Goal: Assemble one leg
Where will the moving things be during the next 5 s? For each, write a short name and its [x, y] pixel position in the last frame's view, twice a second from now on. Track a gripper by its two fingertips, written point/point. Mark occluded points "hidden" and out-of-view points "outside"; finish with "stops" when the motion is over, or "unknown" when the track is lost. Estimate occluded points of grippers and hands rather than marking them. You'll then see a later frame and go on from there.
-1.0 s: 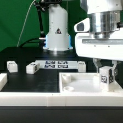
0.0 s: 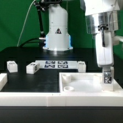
white table leg with markers: [108, 79] [108, 79] [109, 79] [108, 79] [107, 79] [105, 79] stops
white square tabletop: [90, 85] [90, 85] [90, 85] [89, 84] [89, 84] [88, 84] [88, 84] stops
gripper: [108, 73]/[108, 75] [104, 71]/[110, 77] [101, 72]/[118, 76] [96, 74]/[119, 75] [94, 75]/[117, 74] [100, 75]/[111, 75] [101, 75]/[111, 75] [103, 74]/[110, 76] [104, 74]/[108, 77] [100, 73]/[111, 78] [94, 75]/[116, 77]

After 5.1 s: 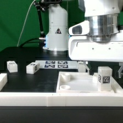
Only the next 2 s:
white table leg with markers: [105, 79] [104, 79] [103, 79] [98, 79] [93, 78]
white square tabletop: [87, 84] [86, 83] [85, 83] [82, 83] [78, 82]
gripper: [94, 75]/[116, 76] [91, 76]/[114, 75] [95, 76]/[109, 75] [97, 75]/[107, 76] [90, 74]/[99, 76]

